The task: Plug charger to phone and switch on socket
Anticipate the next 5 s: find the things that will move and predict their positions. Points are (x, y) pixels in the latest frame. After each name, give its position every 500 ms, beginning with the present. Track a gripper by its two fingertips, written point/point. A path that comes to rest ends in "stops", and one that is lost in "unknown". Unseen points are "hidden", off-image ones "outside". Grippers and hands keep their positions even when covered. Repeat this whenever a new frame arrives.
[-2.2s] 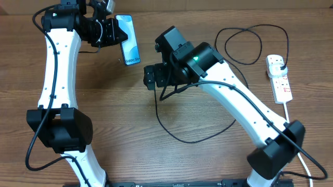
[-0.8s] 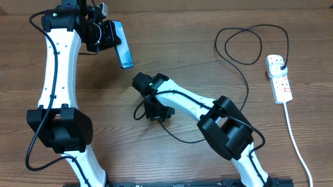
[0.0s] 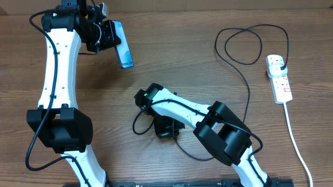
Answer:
blue-screen smartphone: (122, 45) (122, 45) (122, 45) (122, 45) (122, 45) (124, 44) (136, 38) (143, 33) (143, 27) (144, 21) (147, 24)
black charging cable: (234, 83) (232, 82) (232, 82) (232, 82) (232, 82) (232, 81) (231, 79) (230, 77) (230, 75) (230, 72) (227, 69)
robot's left gripper: (119, 42)/(119, 42) (119, 42)/(119, 42) (119, 42)/(119, 42) (119, 41)/(119, 41) (119, 42)/(119, 41) (119, 41)/(119, 41) (127, 40)/(127, 40) (144, 26)/(144, 26) (144, 19)/(144, 19) (140, 17)/(140, 17) (145, 19)/(145, 19)
robot's right gripper: (176, 138)/(177, 138) (172, 139)/(193, 134) (159, 118)/(178, 115) (159, 100)/(173, 98) (158, 103)/(168, 101) (162, 103)/(165, 102) (161, 102)/(161, 102) (152, 89)/(152, 89) (165, 86)/(165, 86) (165, 79)/(165, 79) (160, 73)/(160, 73)

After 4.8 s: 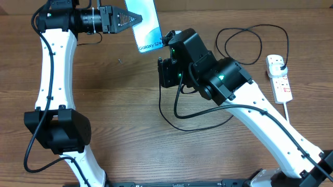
blue-screen smartphone: (144, 21) (151, 29) (130, 42) (128, 44) (128, 44) (128, 44) (128, 44) (128, 44) (131, 44) (132, 50) (133, 61)
black charging cable: (227, 68) (226, 71) (226, 71) (226, 71) (233, 78) stops
robot's left gripper: (140, 18)/(140, 18) (147, 26)/(147, 26) (127, 39)/(127, 39) (126, 41)/(126, 41) (126, 41)/(126, 41) (126, 41)/(126, 41) (126, 41)/(126, 41) (126, 41)/(126, 41) (129, 41)/(129, 41) (130, 47)/(130, 47) (130, 58)/(130, 58)
robot's right gripper: (161, 71)/(161, 71) (161, 75)/(164, 74) (153, 118)/(168, 111) (154, 123)/(161, 119) (177, 135)/(177, 135) (204, 136)/(204, 136) (193, 139)/(218, 137) (167, 84)/(192, 84) (166, 77)/(191, 79) (172, 78)/(196, 81) (179, 91)/(205, 93)

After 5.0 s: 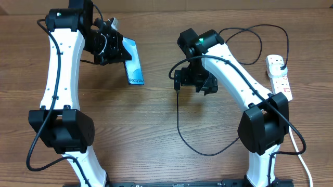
blue-screen smartphone: (133, 61) (133, 52) (133, 51) (133, 51) (133, 51) (133, 51) (135, 47) (146, 22) (145, 25) (151, 33) (150, 36)
black charging cable: (235, 79) (235, 79) (235, 79) (235, 79) (235, 79) (235, 79) (234, 77) (231, 75) stops
robot's left gripper: (130, 58)/(130, 58) (130, 50)/(130, 50) (130, 49)/(130, 49) (130, 49)/(130, 49) (130, 49)/(130, 49) (130, 49)/(130, 49) (134, 43)/(134, 43) (144, 14)/(144, 14) (143, 23)/(143, 23) (151, 31)/(151, 31) (148, 32)/(148, 32)
robot's right gripper: (179, 91)/(205, 93) (176, 85)/(201, 88) (176, 90)/(191, 91) (174, 96)/(185, 96) (177, 95)/(181, 95) (178, 94)/(178, 94) (172, 91)/(172, 91) (163, 83)/(163, 83) (163, 81)/(163, 81) (163, 80)/(163, 80) (160, 82)/(169, 80)

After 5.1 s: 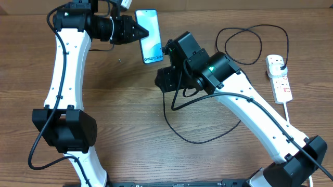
blue-screen smartphone: (149, 36) (137, 37) (126, 38) (119, 39) (116, 40) (116, 41) (116, 41) (116, 39) (118, 30) (123, 25) (125, 25)
robot's left gripper: (146, 33)/(146, 33) (136, 34)/(136, 34) (122, 35)/(122, 35) (114, 35)/(114, 35) (112, 37)/(112, 37) (112, 38)/(112, 38) (112, 38)/(112, 38) (112, 39)/(113, 39) (118, 22)/(118, 22) (120, 22)/(120, 22) (121, 23)/(121, 23)
robot's right gripper: (157, 84)/(173, 80) (162, 74)/(187, 73) (154, 59)/(177, 59) (155, 66)/(177, 65) (159, 82)/(170, 81) (164, 82)/(169, 82) (167, 81)/(167, 81) (167, 79)/(167, 79) (152, 86)/(152, 85) (147, 91)/(148, 91) (163, 116)/(163, 116)

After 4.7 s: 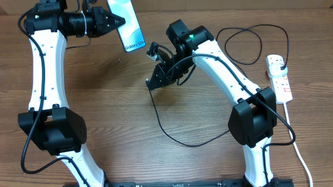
black charging cable: (227, 76) (230, 81) (233, 86) (233, 86) (232, 86) (232, 85) stops
robot's right gripper: (151, 87)/(151, 87) (172, 121)/(173, 121) (159, 115)/(168, 113) (161, 113)/(164, 113) (160, 120)/(163, 119) (158, 119)/(161, 118) (160, 117)/(160, 117) (155, 112)/(155, 112) (161, 112)/(161, 112) (159, 110)/(174, 105) (158, 107)/(167, 103)

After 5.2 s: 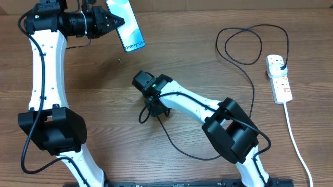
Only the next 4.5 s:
blue-screen smartphone: (125, 24) (125, 25) (126, 25) (126, 23) (129, 19) (133, 18) (133, 18) (137, 20) stops
black charging cable: (231, 83) (231, 83) (231, 83) (232, 81) (233, 78) (231, 75) (230, 70) (227, 68) stops
robot's left gripper: (123, 21)/(123, 21) (123, 21)/(123, 21) (123, 22)/(123, 22) (123, 22)/(123, 22) (125, 15)/(125, 15) (127, 12)/(127, 12) (129, 14)/(129, 14) (133, 15)/(133, 15) stops
robot's right gripper: (156, 110)/(165, 106) (154, 114)/(161, 110) (155, 110)/(157, 109) (155, 110)/(155, 110) (163, 92)/(163, 92) (160, 83)/(160, 83) (160, 65)/(160, 65) (155, 63)/(155, 63) (152, 59)/(152, 59) (152, 58)/(152, 58)

